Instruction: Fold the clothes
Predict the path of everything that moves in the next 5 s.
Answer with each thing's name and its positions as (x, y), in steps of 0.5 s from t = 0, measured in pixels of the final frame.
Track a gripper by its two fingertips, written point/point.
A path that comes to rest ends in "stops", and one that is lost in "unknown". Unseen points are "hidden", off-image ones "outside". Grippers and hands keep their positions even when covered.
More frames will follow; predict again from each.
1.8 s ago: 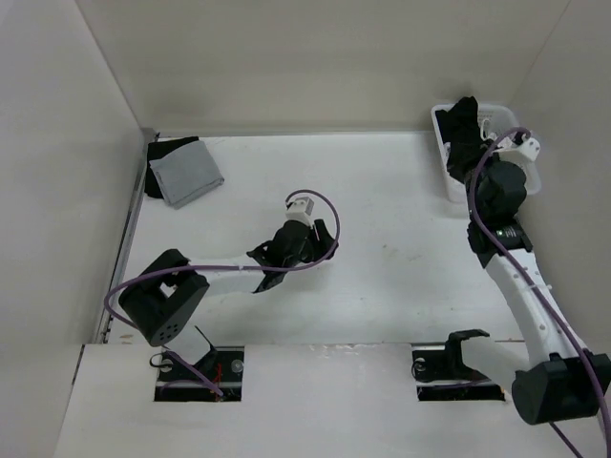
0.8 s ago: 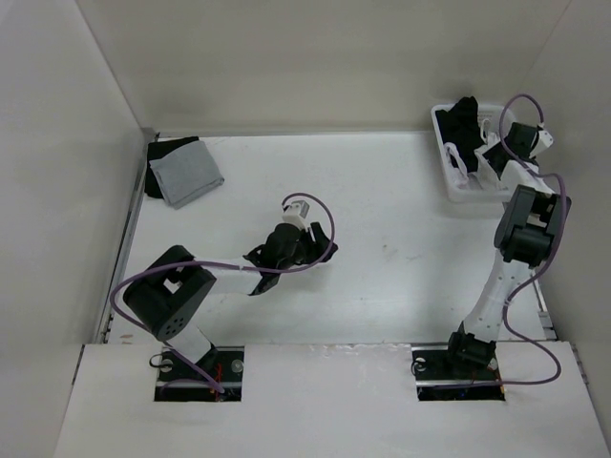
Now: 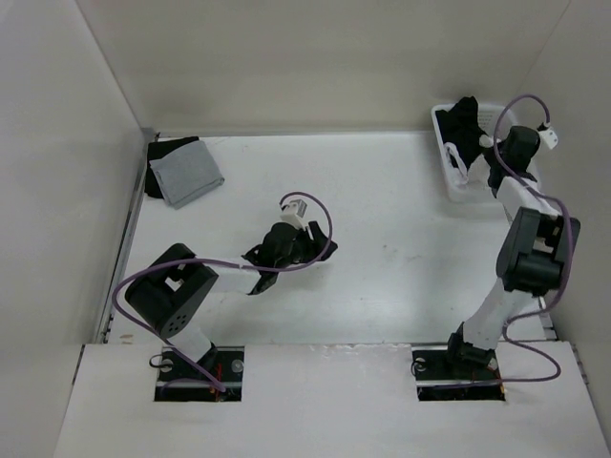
white tank top: (489, 164) (415, 164) (360, 222) (327, 262) (327, 262) (327, 242) (327, 206) (315, 165) (295, 194) (288, 246) (290, 246)
robot's left gripper: (323, 245)/(337, 245) (302, 234)/(315, 232) (261, 233)/(273, 227) (277, 254)/(287, 252) (308, 242)/(322, 243) (316, 238)/(326, 239) (314, 230)/(316, 230) (272, 119)/(274, 118) (237, 148)/(239, 147) (241, 266)/(246, 261) (238, 272)/(245, 267)
robot's right gripper: (493, 148)/(493, 148) (444, 134)/(444, 134) (333, 230)/(335, 230) (351, 253)/(351, 253) (355, 297)/(365, 299) (349, 306)/(354, 307) (350, 288)/(350, 288) (371, 132)/(371, 132) (366, 158)/(366, 158) (351, 275)/(351, 275) (354, 265)/(361, 266)

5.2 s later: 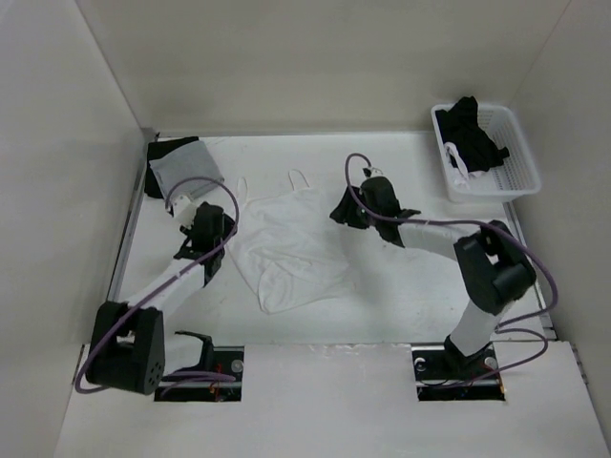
white tank top: (290, 246) (291, 246) (300, 243) (301, 242) (301, 242) (301, 243) (300, 248) (297, 258) (304, 258) stops
robot's left gripper: (214, 228)/(224, 218) (222, 227)/(230, 220) (251, 200)/(256, 196) (263, 232)/(268, 229) (259, 258)/(269, 255) (262, 262)/(267, 260) (265, 259)/(267, 259) (260, 280)/(262, 279) (239, 258)/(251, 252) (245, 226)/(251, 223) (244, 225)/(250, 222)
robot's right gripper: (332, 215)/(342, 217) (335, 237)/(344, 239) (351, 263)/(351, 263) (344, 244)/(349, 245) (344, 249)/(349, 250) (342, 249)/(349, 251) (346, 250)/(354, 251) (339, 247)/(339, 247) (355, 233)/(363, 237) (345, 200)/(353, 203) (347, 206)/(355, 209)

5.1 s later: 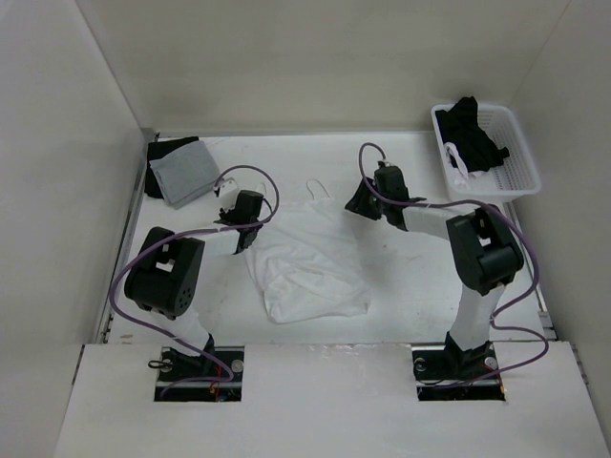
white tank top: (307, 258) (307, 258) (307, 258) (307, 258) (307, 258) (307, 257) (306, 249) (297, 208) (305, 264) (318, 219) (319, 231)
robot's left gripper: (244, 225)/(250, 221) (245, 221)/(249, 219) (245, 222)/(247, 221) (236, 214)/(238, 213) (244, 228)/(250, 224) (245, 226)/(247, 225) (243, 196)/(245, 194) (210, 188)/(211, 187) (238, 202)/(239, 201) (237, 161)/(239, 161) (267, 186)/(269, 187)
robot's right gripper: (347, 207)/(355, 210) (346, 207)/(352, 210) (341, 204)/(347, 208) (341, 204)/(344, 206) (341, 202)/(344, 205) (342, 204)/(343, 205) (351, 185)/(351, 185) (383, 183)/(383, 183) (362, 203)/(362, 203) (391, 163)/(391, 163) (392, 198)/(392, 198)

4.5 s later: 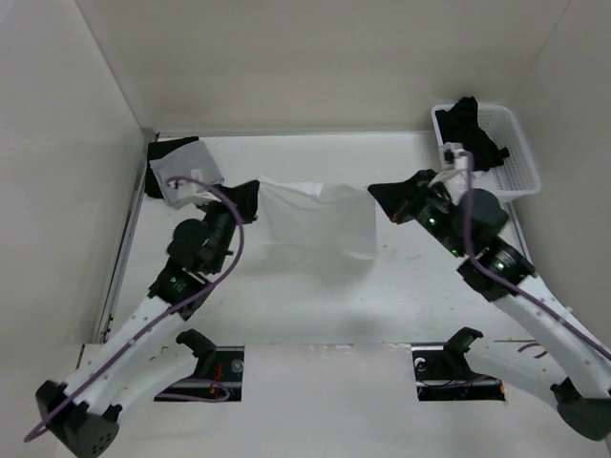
white tank top: (318, 219) (319, 230) (320, 241) (344, 274) (321, 247) (313, 212) (315, 247) (334, 236) (337, 217) stops
robot's left gripper: (254, 180)/(256, 180) (265, 185)/(267, 185) (286, 149)/(288, 149) (282, 217)/(285, 217) (260, 189)/(263, 188) (253, 176)/(255, 176) (241, 191)/(244, 190) (261, 195)/(265, 194) (274, 205)/(281, 203) (283, 250)/(295, 245) (293, 257)/(296, 255)
robot's right gripper: (371, 184)/(371, 184) (393, 189)/(393, 189) (379, 166)/(379, 166) (377, 220)/(377, 220) (375, 171)/(375, 171) (367, 172)/(367, 172) (384, 190)/(384, 190) (362, 171)/(362, 171) (361, 185)/(361, 185) (377, 233)/(378, 233) (342, 252)/(346, 253)

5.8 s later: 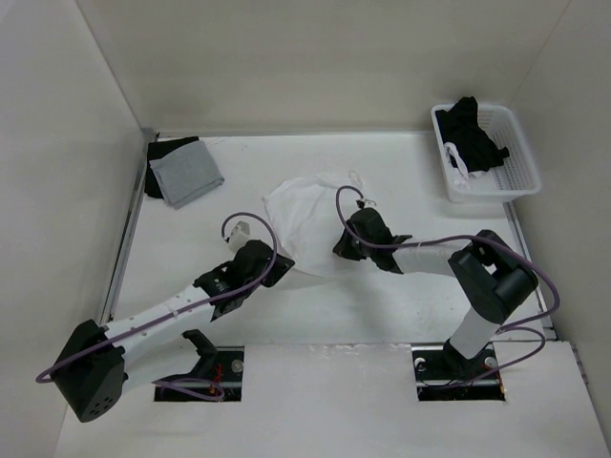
white tank top: (327, 224) (327, 227) (327, 227) (327, 227) (327, 227) (314, 229) (278, 240) (257, 243) (258, 240) (253, 241) (250, 241)
robot's left gripper: (291, 262)/(293, 261) (270, 271)/(277, 264) (264, 240)/(273, 234) (273, 227)/(278, 224) (278, 225)/(280, 223) (269, 220)/(270, 219) (239, 185)/(241, 184) (290, 186)/(292, 185) (261, 195)/(276, 189) (202, 253)/(212, 239) (205, 253)/(212, 241)
robot's right gripper: (335, 249)/(335, 249) (336, 247)/(337, 247) (304, 270)/(304, 270) (281, 268)/(285, 267) (292, 280)/(296, 278) (296, 285)/(296, 285) (338, 260)/(338, 260) (339, 272)/(339, 272) (306, 250)/(313, 250) (274, 231)/(284, 231) (269, 236)/(277, 236)

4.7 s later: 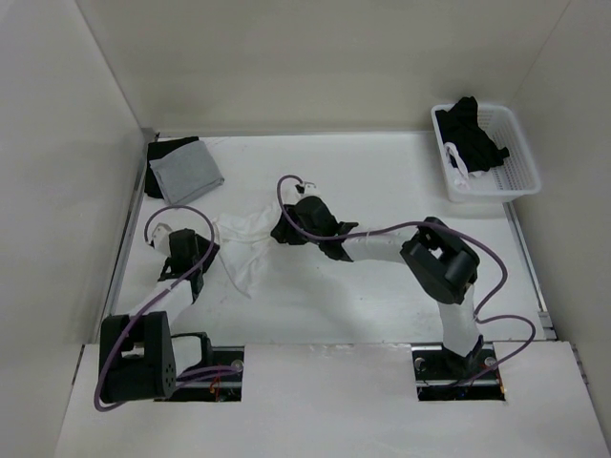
white tank top: (250, 241) (250, 241) (246, 243) (232, 249) (230, 258) (230, 261) (230, 261) (230, 261) (232, 260) (247, 249) (270, 242)
robot's left gripper: (204, 257)/(213, 244) (205, 251)/(211, 240) (211, 244)/(212, 242) (182, 184)/(182, 182) (196, 203)/(197, 201) (201, 221)/(202, 219) (201, 221)/(202, 219) (202, 222)/(203, 220) (201, 219)/(202, 217) (165, 184)/(166, 183) (110, 194)/(111, 194)
robot's right gripper: (273, 233)/(281, 233) (268, 238)/(274, 238) (271, 239)/(271, 239) (269, 218)/(269, 218) (254, 251)/(263, 250) (255, 251)/(262, 251) (257, 260)/(261, 260) (257, 265)/(262, 265) (270, 261)/(270, 261) (313, 208)/(313, 208) (404, 172)/(404, 172)

